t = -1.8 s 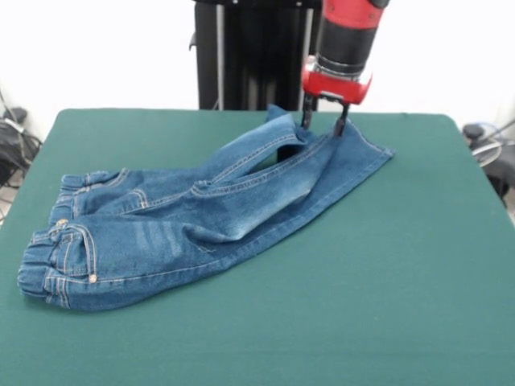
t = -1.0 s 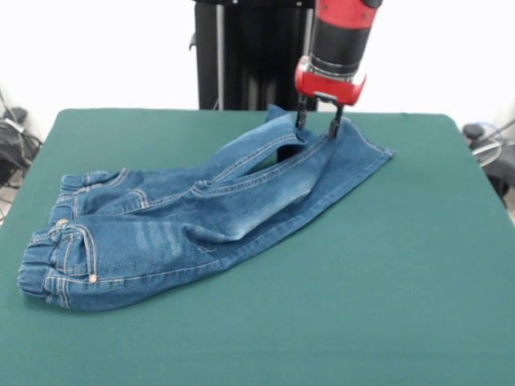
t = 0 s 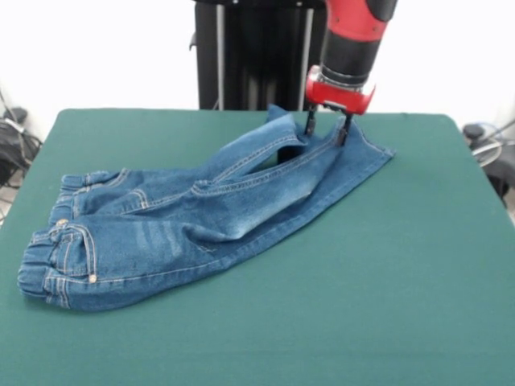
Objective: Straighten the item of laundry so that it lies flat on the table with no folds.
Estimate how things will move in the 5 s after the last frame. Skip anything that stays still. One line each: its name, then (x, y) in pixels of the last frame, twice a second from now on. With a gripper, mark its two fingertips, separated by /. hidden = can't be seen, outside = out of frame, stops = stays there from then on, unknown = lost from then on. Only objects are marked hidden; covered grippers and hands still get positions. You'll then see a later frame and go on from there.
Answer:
gripper: (338, 142)/(315, 136) (339, 142)/(315, 136) (331, 149)/(308, 142) (328, 157)/(305, 151) (320, 158)/(320, 158) (319, 158)/(319, 158) (316, 160)/(316, 160) (316, 162)/(316, 162) (316, 165)/(316, 165) stops

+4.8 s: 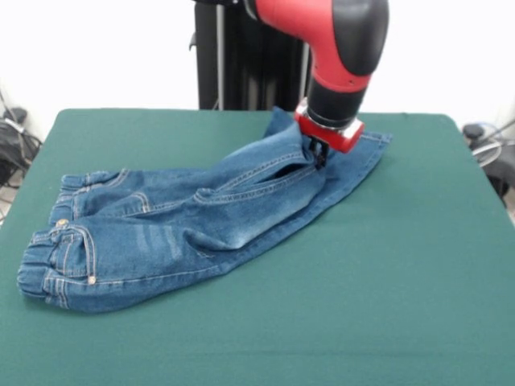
blue denim jeans: (196, 217) (196, 220) (196, 222) (196, 223) (196, 224) (196, 227) (196, 230) (198, 231) stops
gripper: (317, 166)/(317, 166) (320, 171)/(320, 171) (320, 177)/(320, 177) (319, 178)/(319, 178) (316, 181)/(316, 181) (316, 196)/(316, 196) (315, 205)/(315, 205) (318, 210)/(317, 209) (329, 218)/(308, 203) (335, 219)/(314, 203) (349, 226)/(327, 210)

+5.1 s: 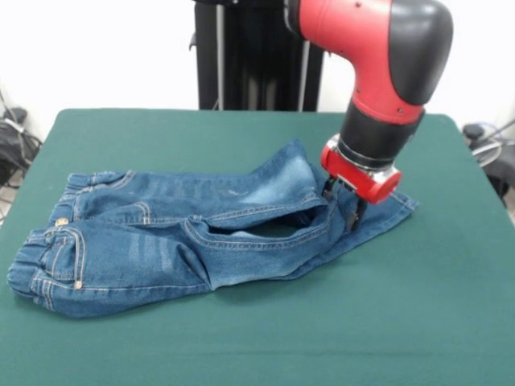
blue denim jeans: (201, 232) (200, 232) (199, 232) (199, 232) (202, 232) (205, 232) (205, 232) (205, 232) (210, 231) (213, 231) (216, 230)
gripper: (349, 227)/(327, 211) (326, 235)/(305, 218) (308, 229)/(303, 225) (309, 229)/(309, 229) (330, 229)/(330, 229) (348, 238)/(348, 238) (340, 238)/(340, 238) (337, 236)/(337, 236) (353, 224)/(353, 224) (362, 218)/(362, 218) (368, 217)/(368, 217)

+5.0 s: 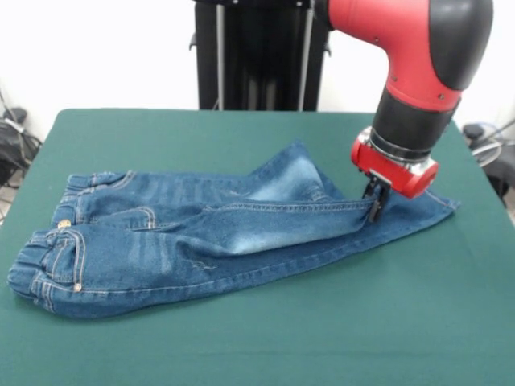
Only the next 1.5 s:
gripper: (368, 217)/(368, 217) (384, 220)/(384, 220) (389, 227)/(389, 227) (389, 228)/(389, 228)

